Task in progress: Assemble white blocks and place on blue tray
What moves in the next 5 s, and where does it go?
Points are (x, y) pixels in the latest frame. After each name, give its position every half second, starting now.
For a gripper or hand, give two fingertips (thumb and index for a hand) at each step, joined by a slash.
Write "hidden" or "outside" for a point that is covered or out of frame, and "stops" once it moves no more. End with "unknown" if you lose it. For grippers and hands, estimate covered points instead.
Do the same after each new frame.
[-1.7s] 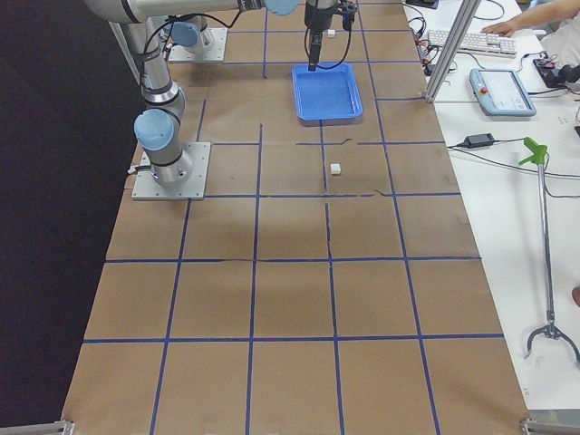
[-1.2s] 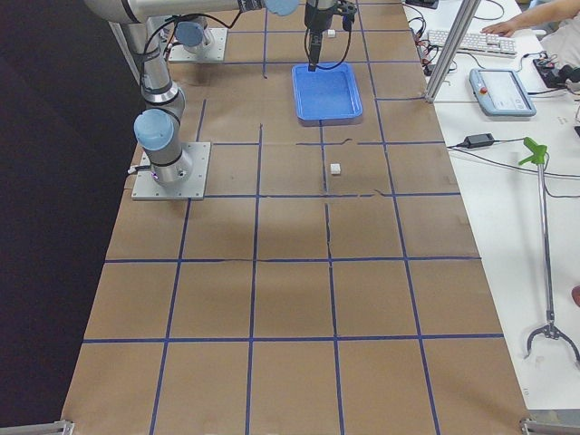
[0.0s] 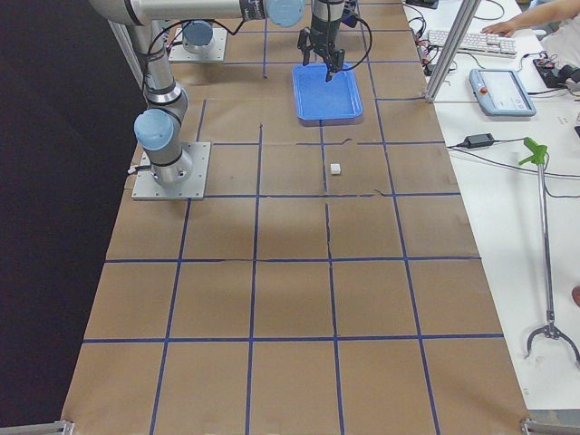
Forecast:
white block: hidden hidden hidden (333, 62) (329, 69) (322, 83) (321, 86) (321, 86) (321, 86) hidden hidden
robot's left gripper: (331, 26)/(331, 37) (331, 33)/(330, 38) (336, 34)/(335, 38) (340, 52)/(334, 55) (328, 75)/(320, 76) (323, 87)/(316, 87) (328, 82)/(314, 82) (328, 38)/(307, 37) outside outside outside
robot's right gripper: (307, 67)/(328, 82) (311, 91)/(338, 99) (318, 118)/(346, 120) (323, 144)/(349, 142) (328, 157)/(352, 155) (331, 162)/(354, 160) (326, 167)/(349, 165) (325, 169)/(342, 167) (330, 167)/(339, 167) (335, 151)/(344, 150) (328, 113)/(337, 112)

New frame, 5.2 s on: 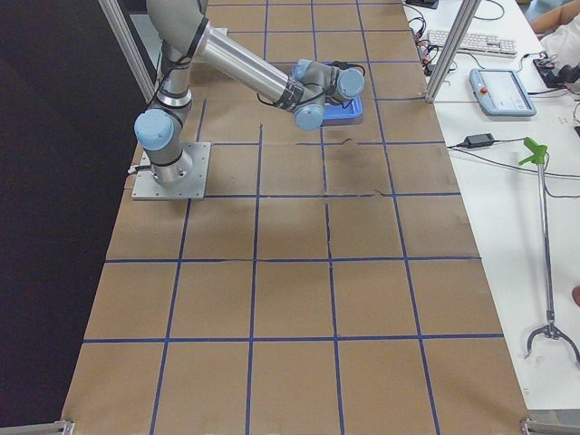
robot's right gripper: (324, 101)/(333, 100) (320, 87)/(328, 86) (318, 90)/(326, 90) stops

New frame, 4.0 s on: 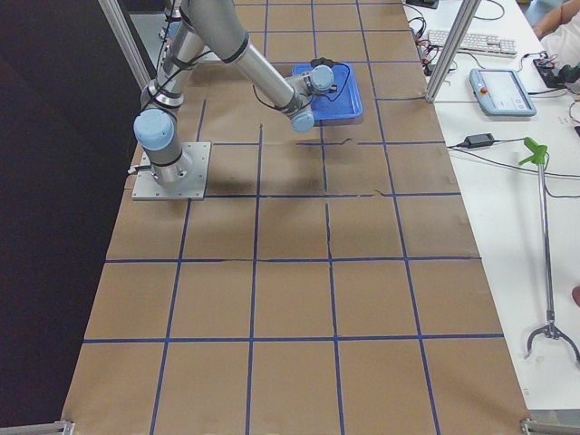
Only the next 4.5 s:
person's hand: outside outside outside (554, 22)/(547, 23) (553, 24)/(547, 25) (553, 26)/(546, 28) (553, 28)/(545, 30) (554, 31)/(546, 33) stops
robot's right gripper: (315, 91)/(323, 92) (316, 91)/(323, 92) (317, 91)/(325, 91) (317, 90)/(325, 91) (317, 90)/(325, 91) (316, 90)/(327, 91) (319, 85)/(339, 87) (328, 77)/(349, 81) (332, 77)/(354, 84) (323, 74)/(338, 91)

